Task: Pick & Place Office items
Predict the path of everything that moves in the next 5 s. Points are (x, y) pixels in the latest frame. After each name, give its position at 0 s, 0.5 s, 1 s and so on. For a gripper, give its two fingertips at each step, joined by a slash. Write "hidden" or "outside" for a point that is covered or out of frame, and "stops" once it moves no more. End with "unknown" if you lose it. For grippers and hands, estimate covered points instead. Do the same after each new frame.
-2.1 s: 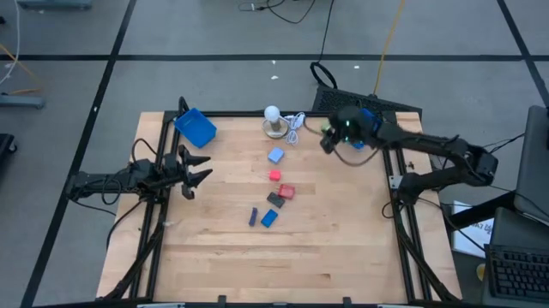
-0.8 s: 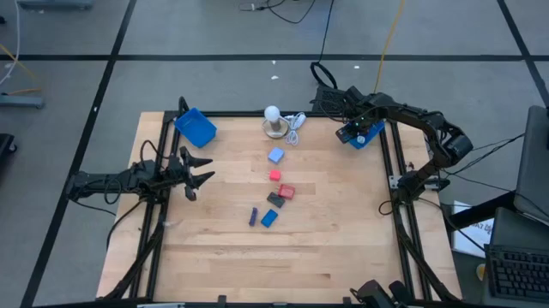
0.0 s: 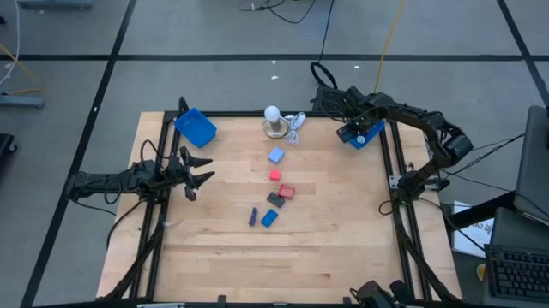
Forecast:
dark red block: (287, 192) (287, 192) (287, 192) (287, 192) (287, 192) (287, 192) (287, 190) (286, 188) (288, 183) (302, 165) (313, 152)
robot's left gripper: (213, 161)/(215, 172) (213, 161)/(215, 172) (213, 161)/(215, 172) (213, 161)/(215, 172) (207, 149)/(211, 159) (205, 146)/(210, 155) (204, 146)/(210, 155) (207, 149)/(211, 159) stops
robot's right gripper: (352, 134)/(358, 131) (349, 133)/(358, 128) (330, 119)/(339, 113) (288, 147)/(291, 139) (283, 181)/(286, 168) (283, 195)/(286, 182) (286, 194)/(289, 182) (288, 194)/(291, 184) (285, 189)/(289, 179) (301, 171)/(308, 162) (309, 154)/(318, 147)

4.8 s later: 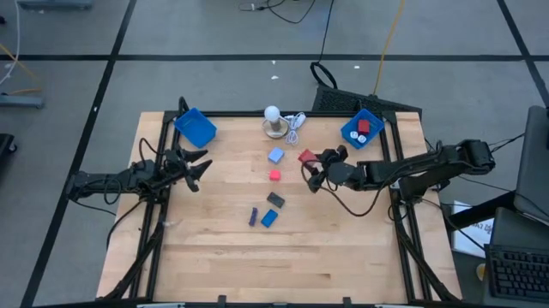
dark red block: (308, 158) (320, 143) (305, 164) (289, 185) (281, 210) (301, 200) (324, 194) (326, 191) (331, 193) (332, 195) (329, 174)
robot's right gripper: (306, 163)/(314, 155) (317, 147)/(327, 142) (308, 154)/(316, 149) (290, 189)/(293, 180) (284, 214)/(283, 205) (301, 205)/(302, 195) (328, 200)/(331, 189) (329, 205)/(331, 195) (333, 201)/(331, 188) (334, 207)/(331, 193) (319, 180)/(322, 168)

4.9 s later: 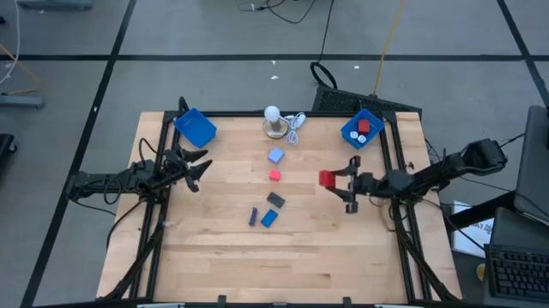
dark red block: (327, 179) (340, 153) (353, 127) (358, 119) (360, 122) (360, 123) hidden hidden hidden (356, 130) (356, 130)
robot's right gripper: (326, 185)/(327, 173) (324, 140)/(332, 133) (350, 121)/(360, 118) (356, 128)/(366, 126) (356, 128)/(366, 127) (357, 129)/(367, 128) (354, 128)/(367, 127) (331, 127)/(339, 124) (307, 170)/(310, 158) (307, 198)/(307, 184) (308, 208)/(306, 193)

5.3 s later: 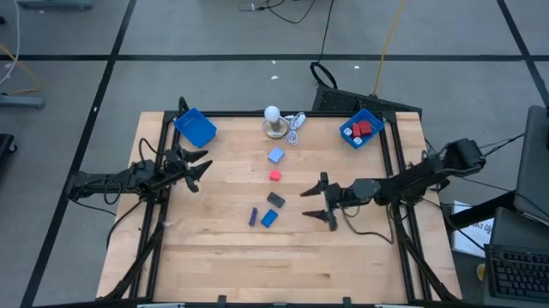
robot's right gripper: (302, 211)/(300, 195) (280, 181)/(284, 167) (276, 181)/(279, 168) (276, 183)/(278, 170) (275, 183)/(278, 170) stops

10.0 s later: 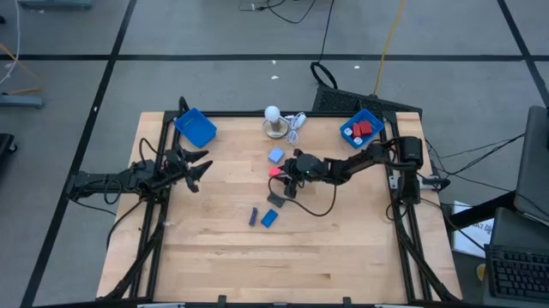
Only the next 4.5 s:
small pink block: (274, 173) (279, 168) (286, 162) (294, 170) (299, 195) (304, 220) (303, 207) (317, 191) (294, 153) (321, 121)
robot's right gripper: (275, 176)/(277, 169) (279, 174)/(282, 167) (287, 165)/(290, 158) (294, 166)/(296, 158) (295, 194)/(295, 186) (308, 224)/(303, 217) (302, 210)/(301, 202) (319, 195)/(321, 188) (295, 158)/(298, 150) (319, 126)/(325, 122)

